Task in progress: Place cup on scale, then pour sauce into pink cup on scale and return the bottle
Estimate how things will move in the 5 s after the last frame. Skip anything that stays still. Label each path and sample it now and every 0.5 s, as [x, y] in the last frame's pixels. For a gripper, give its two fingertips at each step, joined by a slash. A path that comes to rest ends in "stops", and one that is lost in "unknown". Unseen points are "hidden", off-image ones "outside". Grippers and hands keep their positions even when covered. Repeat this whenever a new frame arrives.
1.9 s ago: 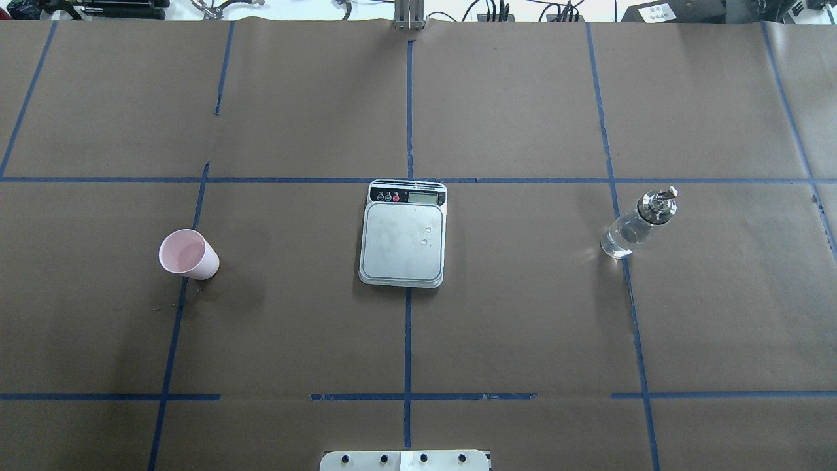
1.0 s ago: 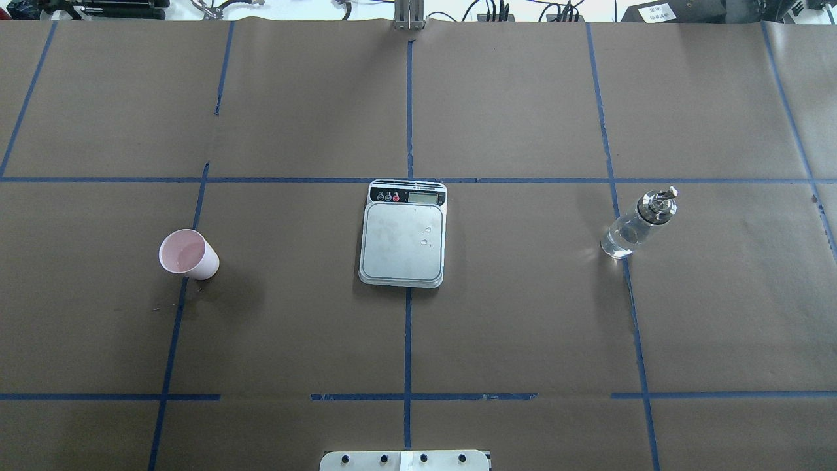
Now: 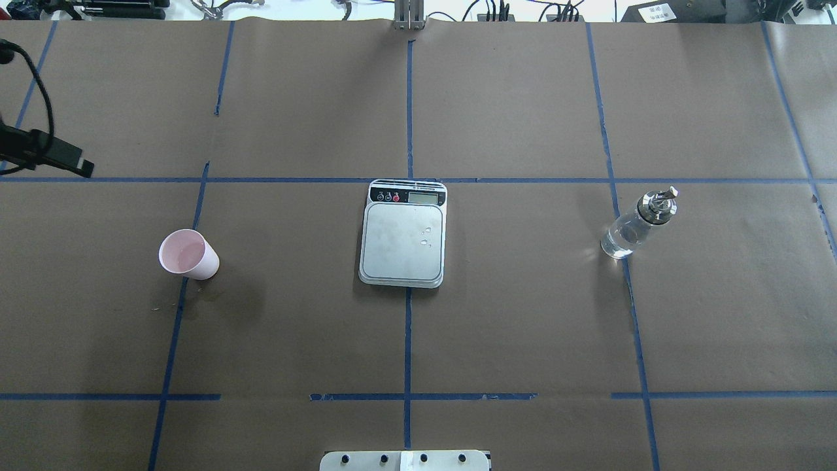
pink cup: [190, 255] [190, 255] [190, 255] [190, 255] [190, 255] [190, 255] [190, 255] [190, 255] [202, 252] [259, 228] [332, 208]
robot's left gripper: [37, 163]/[89, 171] [115, 218]/[167, 210] [119, 236]/[171, 228] [122, 245]/[174, 238] [129, 253]/[181, 246] [139, 258]/[184, 253] [157, 258]/[177, 256] [163, 258]/[177, 256] [167, 261]/[168, 261] [229, 230]/[231, 230] [334, 208]/[336, 207]

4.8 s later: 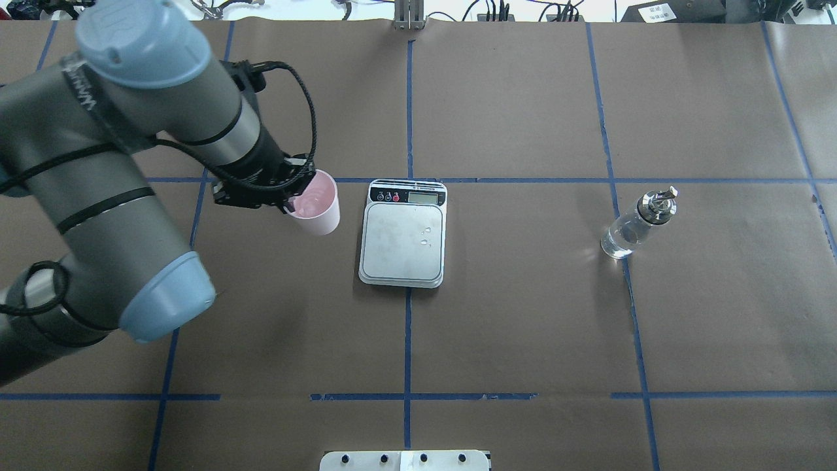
pink cup: [314, 203] [358, 216] [401, 229] stops
robot's left gripper: [287, 209]/[289, 208] [372, 222]/[373, 221] [385, 235]/[387, 235] [387, 235]/[389, 234] [380, 230]/[386, 227] [356, 225]/[405, 208] [328, 221]/[382, 203] [271, 206]/[329, 196] [162, 189]/[220, 197] [15, 135]/[67, 171] outside
robot's right gripper: outside outside outside outside outside outside [829, 227]/outside [717, 270]/[784, 275] [661, 275]/[722, 277] [637, 259]/[694, 258] [626, 257]/[680, 254]

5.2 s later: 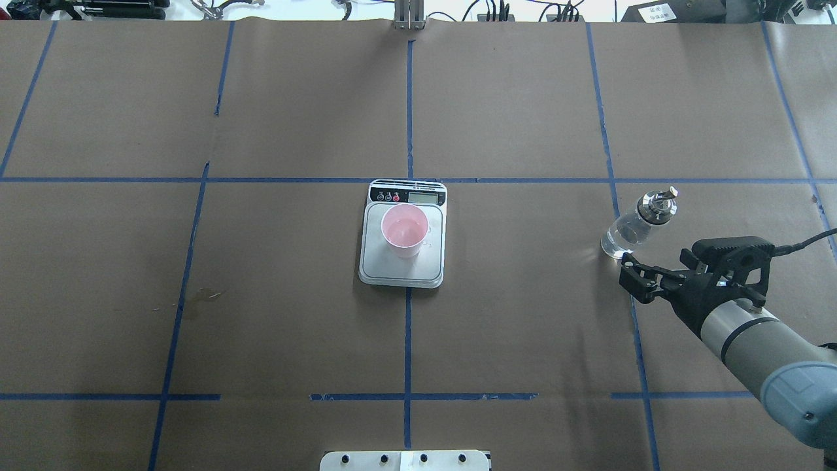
robot's right gripper: [626, 256]/[679, 253] [631, 251]/[685, 247] [635, 248]/[690, 244] [628, 249]/[683, 245] [629, 252]/[683, 247] [612, 251]/[665, 246] [609, 244]/[661, 240] [616, 233]/[669, 230] [619, 229]/[671, 227] [608, 226]/[660, 224] [609, 220]/[660, 218]

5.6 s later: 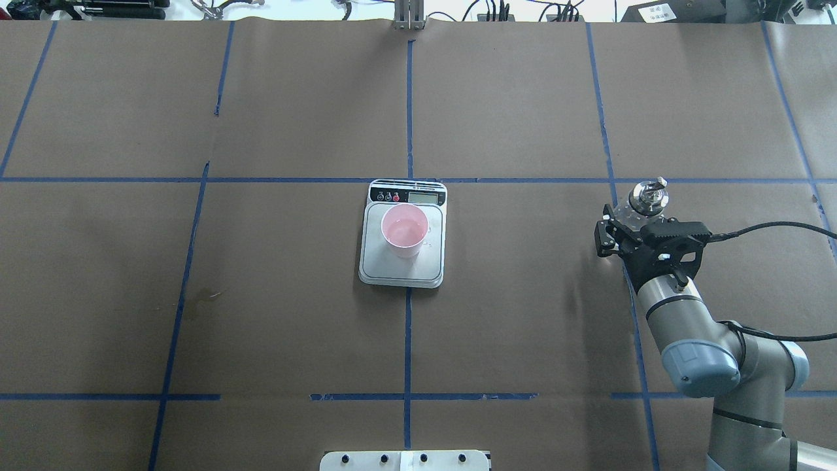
clear glass bottle with metal spout: [634, 216] [636, 188] [634, 167] [614, 161] [592, 160] [563, 164] [534, 169] [519, 173] [515, 176] [511, 178] [507, 178]
robot's right gripper: [608, 207]/[644, 206] [602, 186]/[638, 182] [603, 168]/[644, 163] [588, 163]/[629, 152] [574, 161]/[612, 143] [551, 164]/[586, 145] [523, 166]/[552, 146] [512, 168]/[534, 148] [512, 169]/[528, 149] [511, 171]/[522, 152] [503, 169]/[509, 150]

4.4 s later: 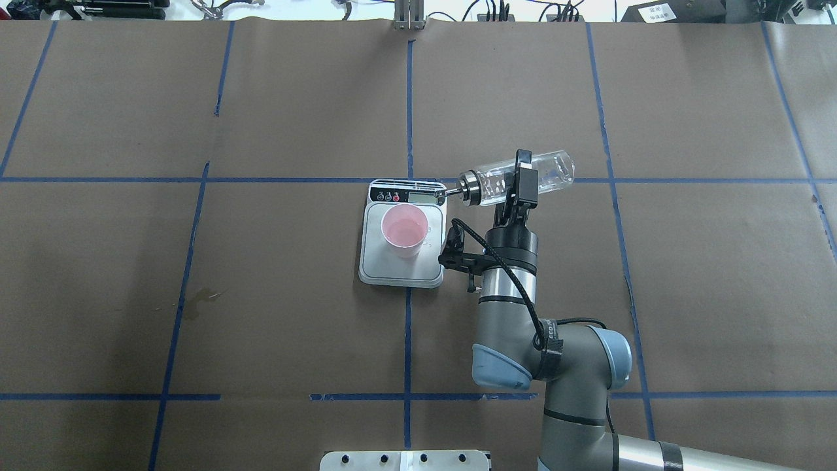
clear glass bottle with metal spout: [513, 178] [508, 178] [504, 179] [500, 180] [499, 181] [501, 181] [502, 182] [504, 183] [501, 186] [497, 190] [496, 192]
robot's right gripper: [512, 171]/[523, 152] [506, 170]/[514, 151] [500, 172]/[503, 154] [501, 172]/[502, 154] [501, 172]/[503, 154] [504, 172]/[506, 154] [504, 172]/[506, 155] [503, 173]/[506, 156] [502, 175]/[507, 158] [496, 180]/[505, 164] [486, 182]/[505, 165]

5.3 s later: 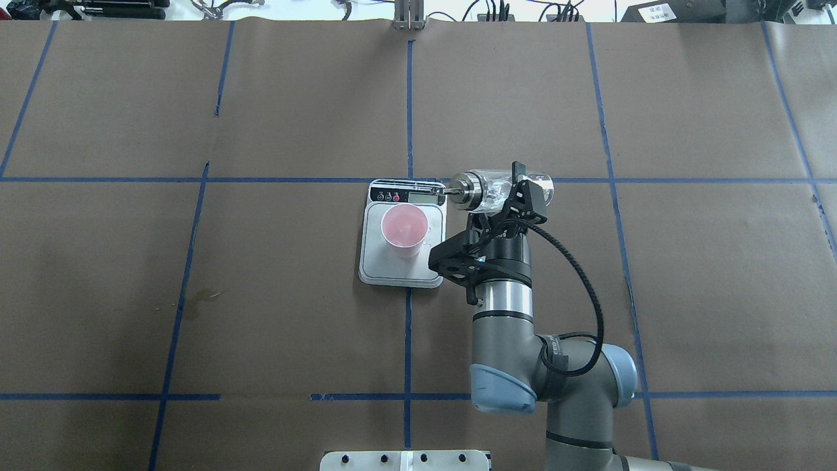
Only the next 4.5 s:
clear glass bottle with metal spout: [498, 192] [539, 190] [590, 186] [623, 188] [639, 200] [642, 208] [639, 214] stops
robot's right gripper: [490, 182]/[517, 164] [524, 183]/[563, 170] [570, 181]/[608, 182] [598, 175]/[634, 183] [622, 186]/[658, 194] [618, 198]/[654, 205] [616, 201]/[652, 208] [614, 205]/[649, 212] stops

